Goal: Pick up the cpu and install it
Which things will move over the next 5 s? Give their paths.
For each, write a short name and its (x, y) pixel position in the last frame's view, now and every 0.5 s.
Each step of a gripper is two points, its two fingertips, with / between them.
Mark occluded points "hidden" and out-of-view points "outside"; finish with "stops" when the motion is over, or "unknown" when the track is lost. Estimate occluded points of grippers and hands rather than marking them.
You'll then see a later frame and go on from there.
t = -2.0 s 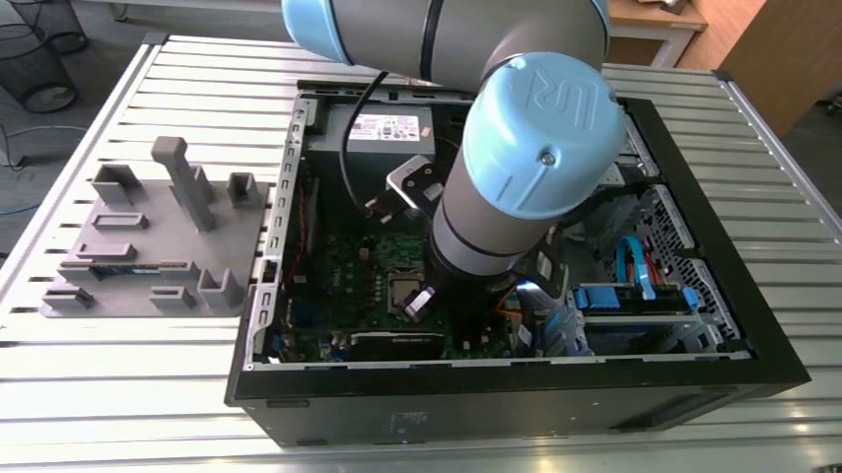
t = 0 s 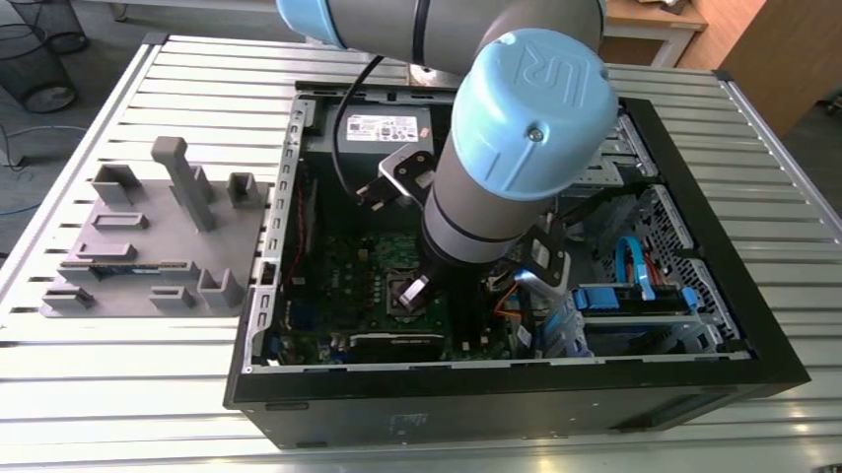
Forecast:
gripper: (438, 293)/(438, 293) (439, 289)/(438, 289) (439, 284)/(438, 285) (439, 278)/(438, 278) (438, 271)/(438, 271) stops

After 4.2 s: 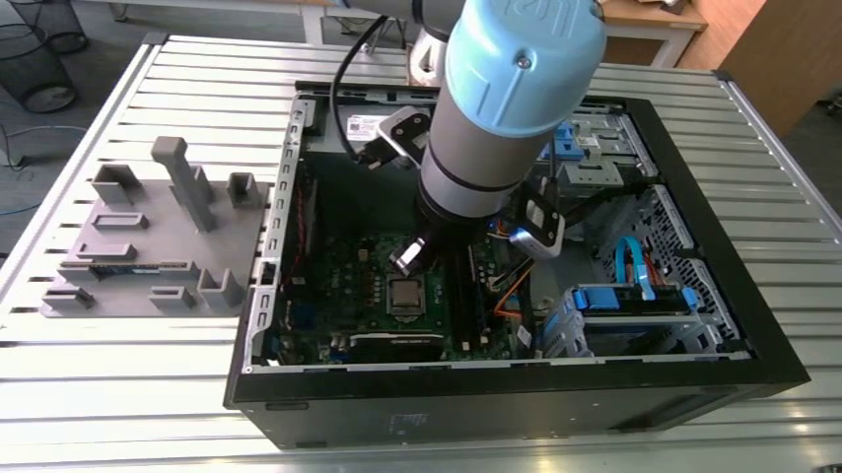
gripper: (436, 264)/(435, 264) (436, 267)/(435, 267) (435, 268)/(435, 269) (435, 270)/(434, 271) (434, 274)/(433, 274) (433, 281)/(433, 281) (433, 290)/(433, 290) (433, 296)/(433, 296) (433, 299)/(433, 300) stops

